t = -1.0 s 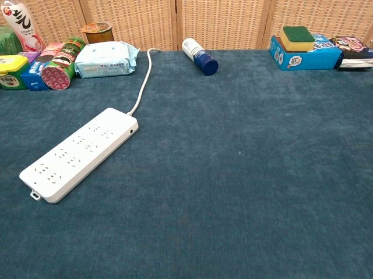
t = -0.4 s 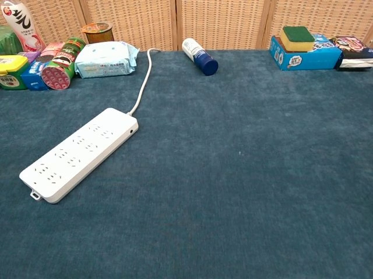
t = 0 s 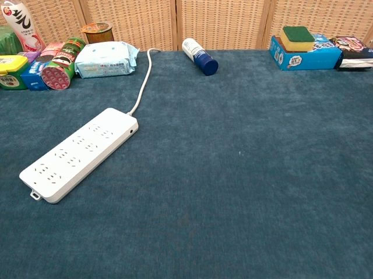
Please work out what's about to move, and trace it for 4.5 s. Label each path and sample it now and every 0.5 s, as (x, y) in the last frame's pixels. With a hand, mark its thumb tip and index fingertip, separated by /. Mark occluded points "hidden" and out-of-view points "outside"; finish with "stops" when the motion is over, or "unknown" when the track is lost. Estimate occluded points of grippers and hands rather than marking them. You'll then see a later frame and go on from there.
five-fingered robot hand: outside (27, 92)/(55, 76) (72, 109)/(90, 106) (87, 115)/(102, 115) (96, 120)/(110, 120) (99, 120)/(112, 121) (97, 121)/(111, 121) (88, 101)/(103, 96) (50, 93)/(67, 51) outside

